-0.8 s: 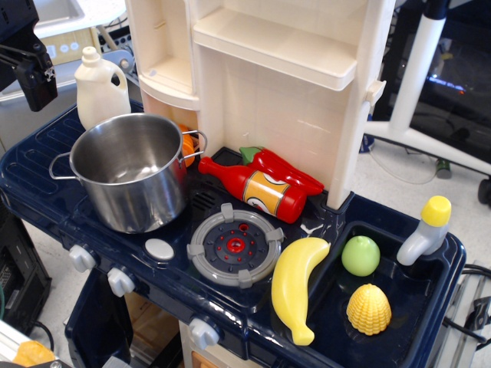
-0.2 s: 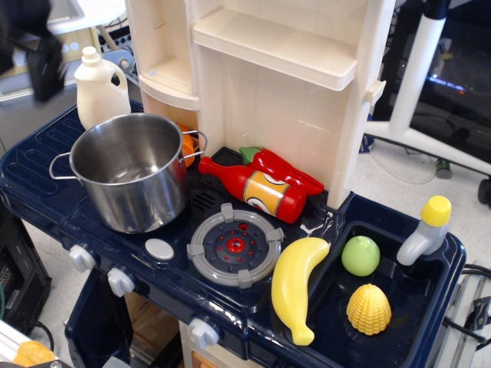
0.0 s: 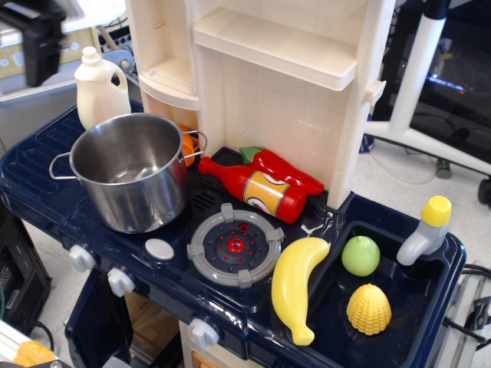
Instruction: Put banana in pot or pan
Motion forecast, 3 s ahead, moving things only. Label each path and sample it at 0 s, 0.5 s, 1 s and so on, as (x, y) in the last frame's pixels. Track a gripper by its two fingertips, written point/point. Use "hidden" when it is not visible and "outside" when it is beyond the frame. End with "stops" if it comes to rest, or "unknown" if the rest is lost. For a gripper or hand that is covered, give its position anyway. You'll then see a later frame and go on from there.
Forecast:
yellow toy banana: (295, 287) (295, 287) (295, 287) (295, 287) (299, 288) (305, 290) (308, 291)
black robot gripper: (0, 64)/(35, 86) (98, 107)/(164, 134) (184, 163)/(265, 193) (252, 239)/(324, 270) (270, 268)/(336, 293) (276, 287)/(337, 302) (279, 297)/(337, 308)

